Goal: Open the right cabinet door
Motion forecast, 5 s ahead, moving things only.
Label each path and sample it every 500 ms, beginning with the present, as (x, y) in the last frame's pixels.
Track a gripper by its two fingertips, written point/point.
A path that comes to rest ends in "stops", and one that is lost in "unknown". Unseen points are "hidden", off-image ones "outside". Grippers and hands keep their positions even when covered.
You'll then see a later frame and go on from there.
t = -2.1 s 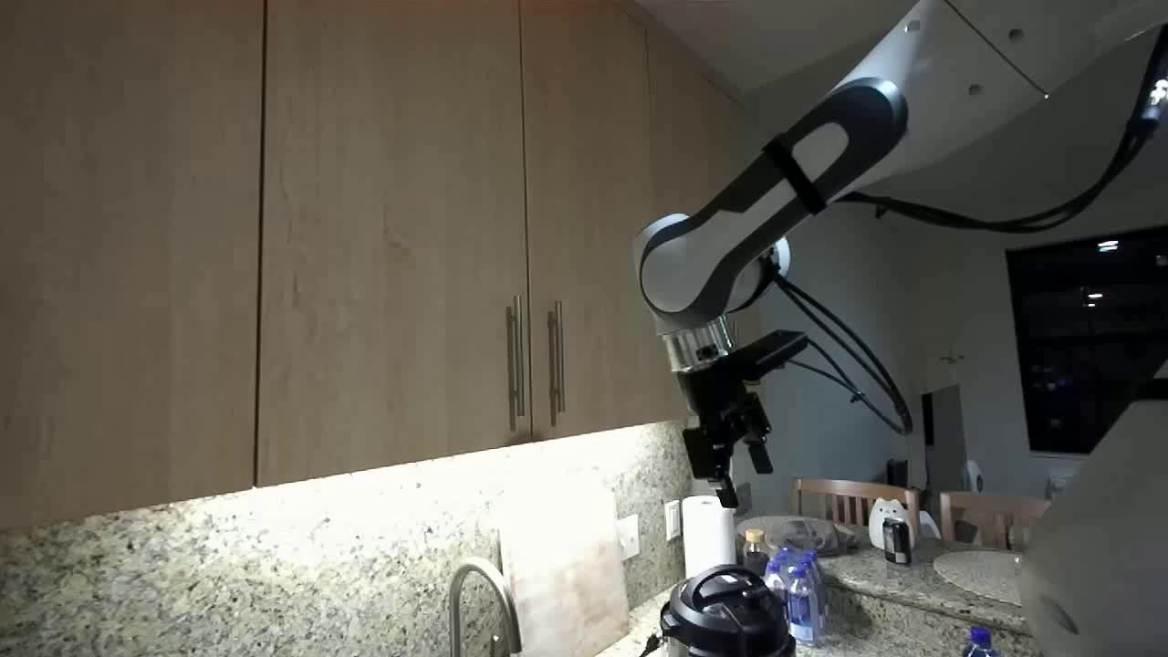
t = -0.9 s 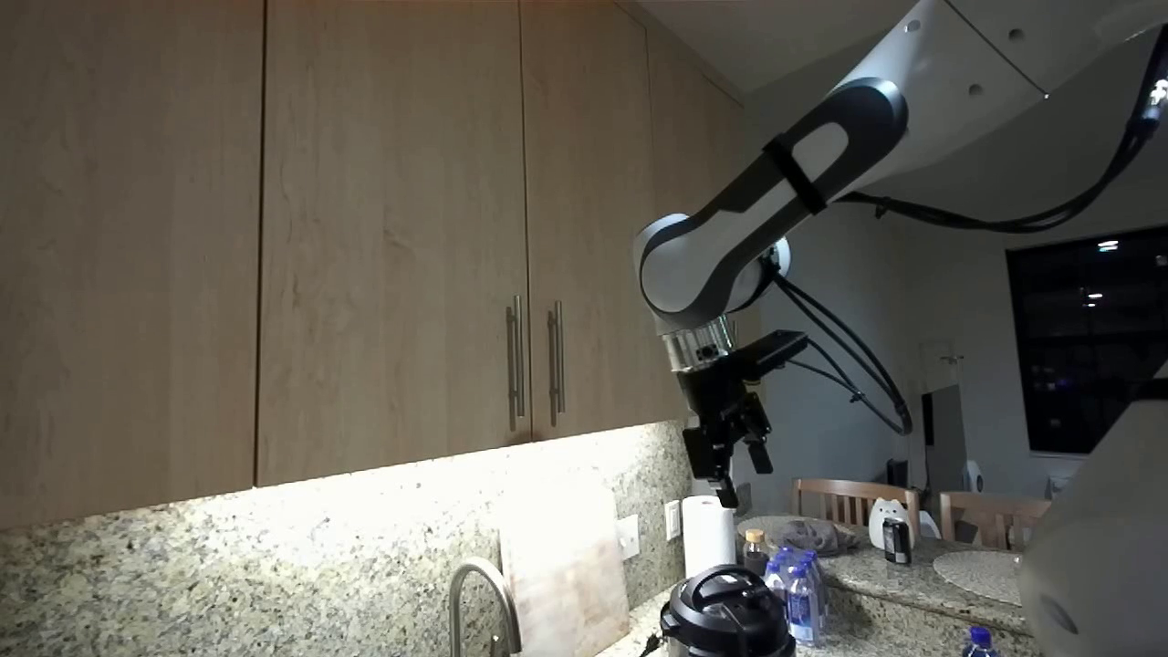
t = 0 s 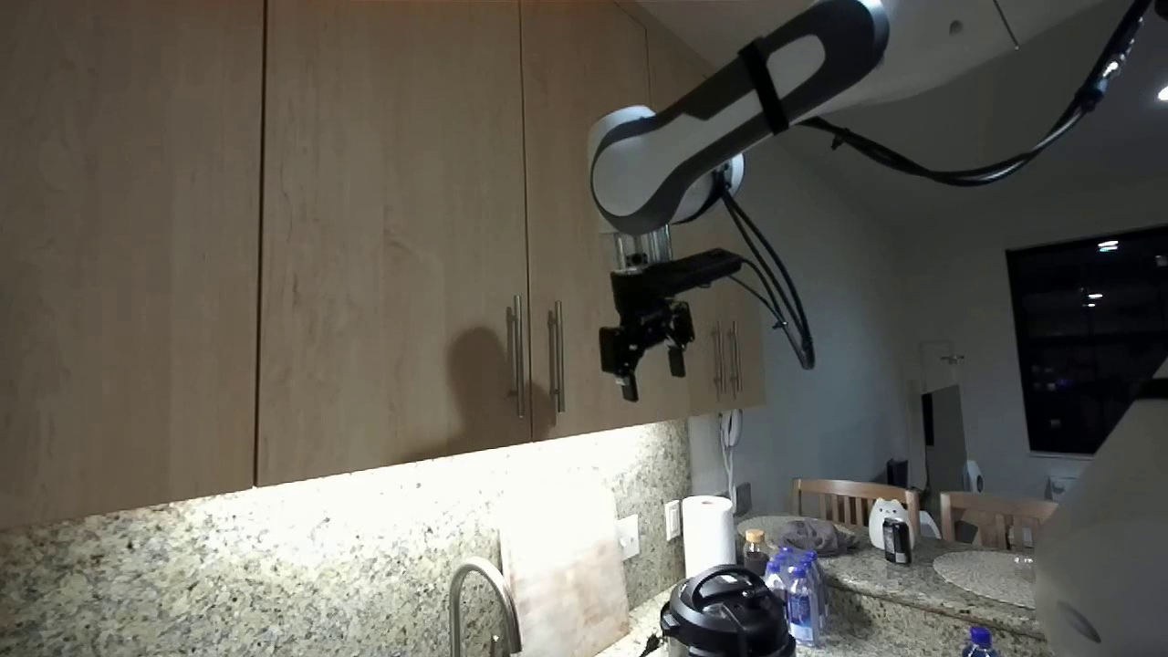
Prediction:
gripper: (680, 377)/(636, 400) (624, 326)/(573, 340) (622, 334)/(571, 348) (617, 354)/(567, 366) (611, 365)/(562, 377) (616, 348)/(569, 362) (600, 342)/(555, 356) (603, 333)/(560, 346) (604, 342)/(560, 356) (607, 347)/(563, 356) (617, 351)/(571, 355)

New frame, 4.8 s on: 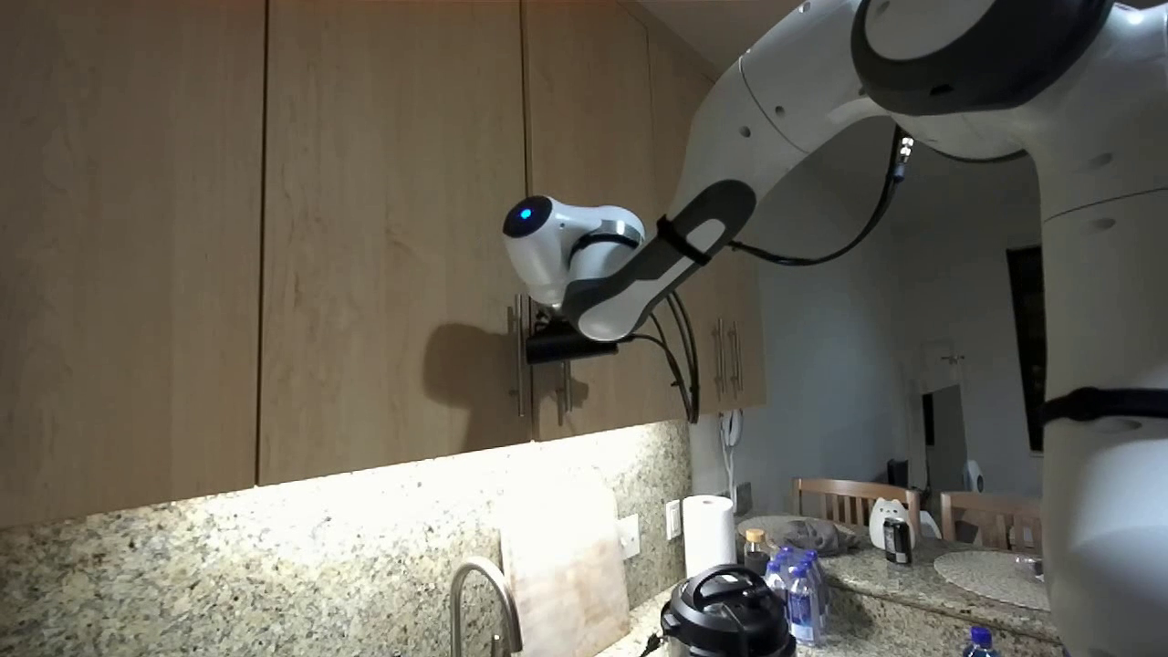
wooden cabinet door: (593, 206) (598, 205) (604, 204) (615, 204) (626, 203) (636, 203) (647, 203) (657, 203) (667, 203) (676, 203) (685, 203)
gripper: (613, 349)/(567, 356) (622, 353)/(575, 356) (637, 353)/(590, 355) (661, 352)/(612, 355) (683, 352)/(633, 354) (699, 353)/(650, 354) (712, 354)/(664, 353) (733, 355)/(686, 353) (750, 357)/(704, 353) (768, 360)/(720, 353) (853, 351)/(799, 352)

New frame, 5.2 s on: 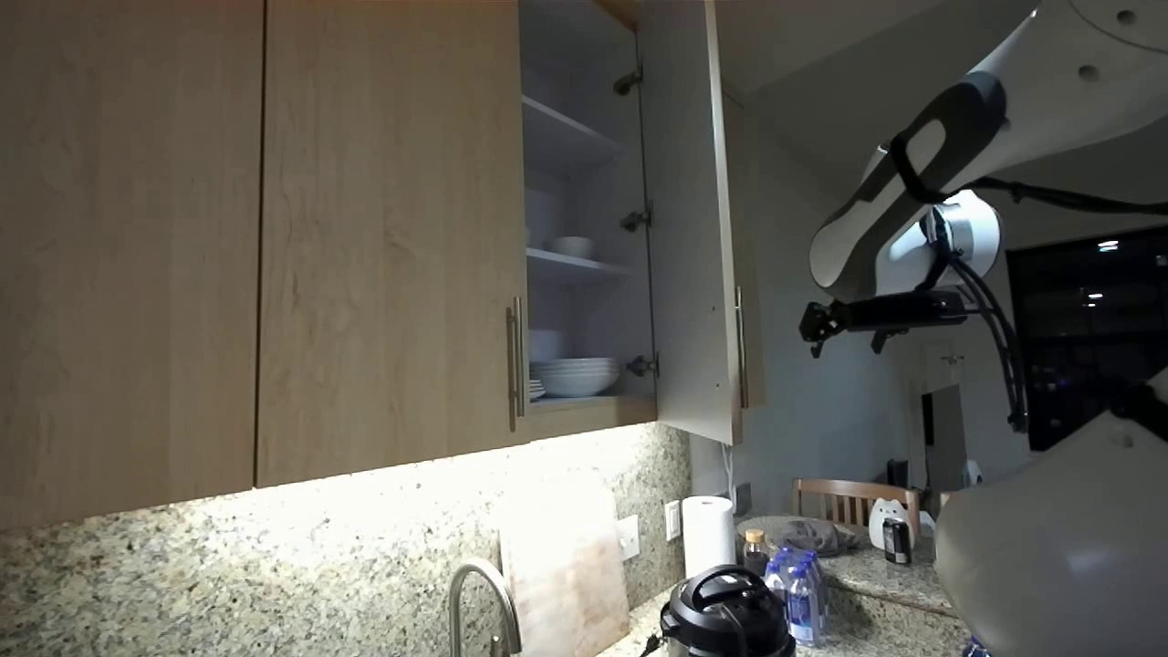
wooden cabinet door: (688, 203) (686, 203) (686, 203) (686, 203) (686, 203) (686, 203) (687, 203) (691, 203) (698, 203) (706, 203) (717, 203)
gripper: (874, 349)/(818, 353) (827, 338)/(775, 349) (780, 362)/(729, 376) (738, 355)/(689, 370) (693, 309)/(647, 325) (682, 304)/(638, 322) (692, 301)/(647, 319) (700, 303)/(654, 321) (718, 305)/(671, 323) (734, 309)/(687, 326) (758, 310)/(710, 325)

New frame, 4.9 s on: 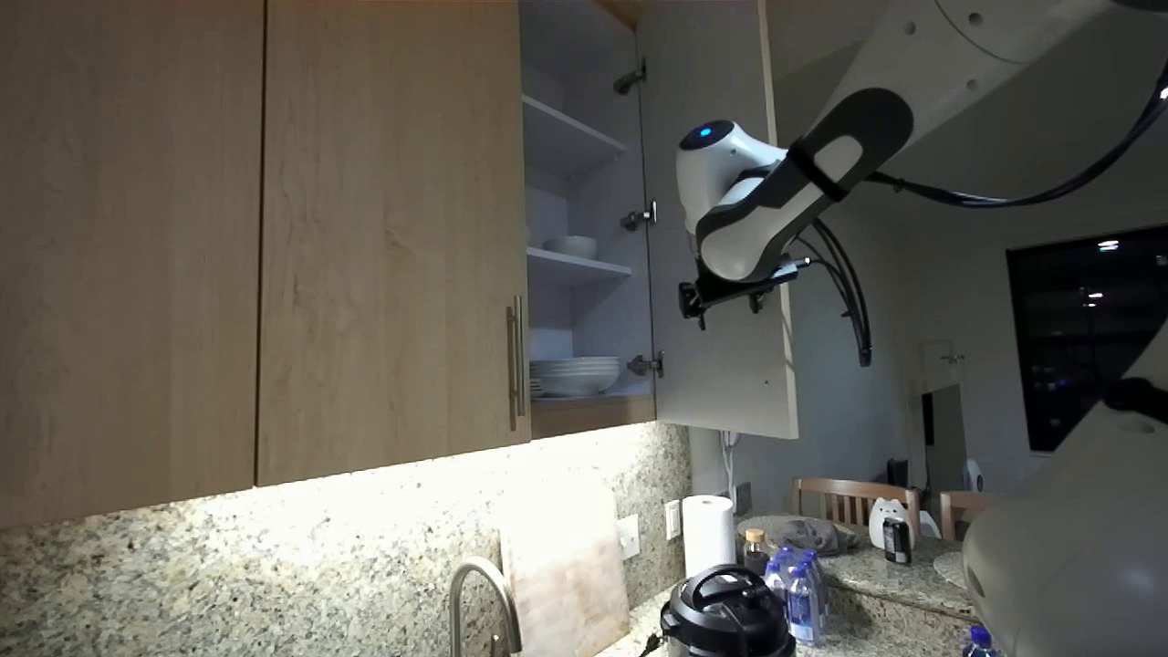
wooden cabinet door: (715, 203) (725, 205) (732, 206) (736, 206) (737, 208) (739, 208) (737, 208) (734, 206) (729, 204) stops
gripper: (754, 310)/(706, 325) (777, 311)/(729, 325) (793, 309)/(744, 322) (805, 308)/(758, 320) (816, 311)/(768, 321) (823, 314)/(775, 323) (788, 322)/(742, 333) (742, 342)/(699, 359) (691, 363)/(651, 381) (626, 399)/(588, 415) (606, 434)/(567, 450)

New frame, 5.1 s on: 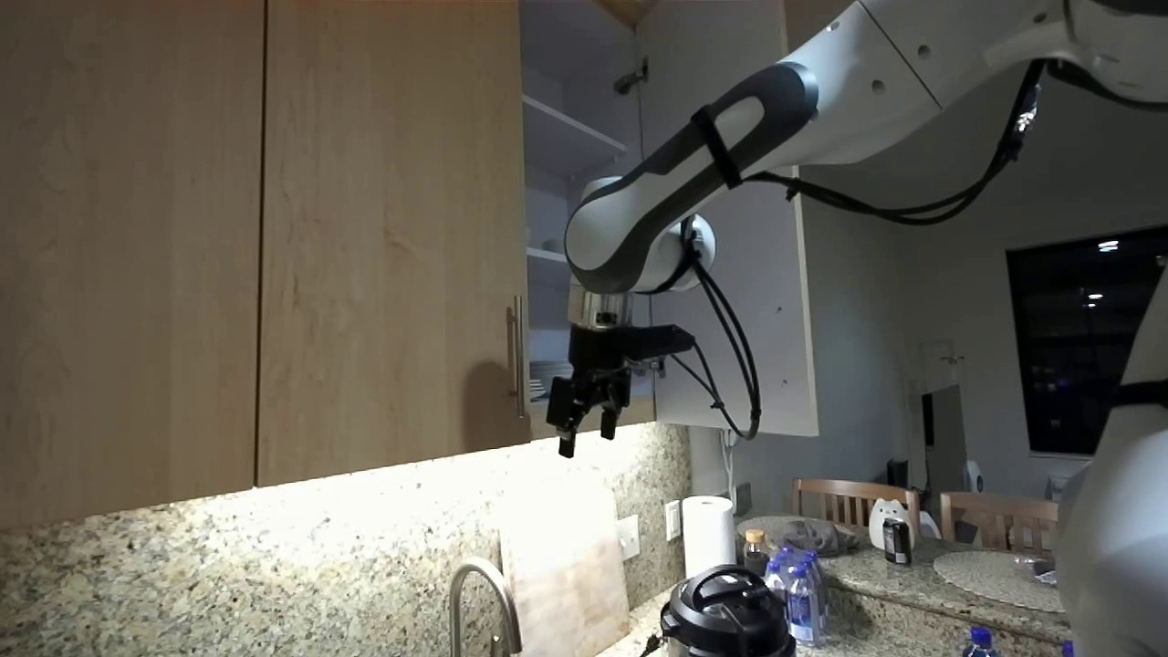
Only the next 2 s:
gripper: (607, 438)/(569, 454) (623, 452)/(579, 468) (662, 461)/(614, 476) (698, 451)/(649, 465) (711, 442)/(663, 455)

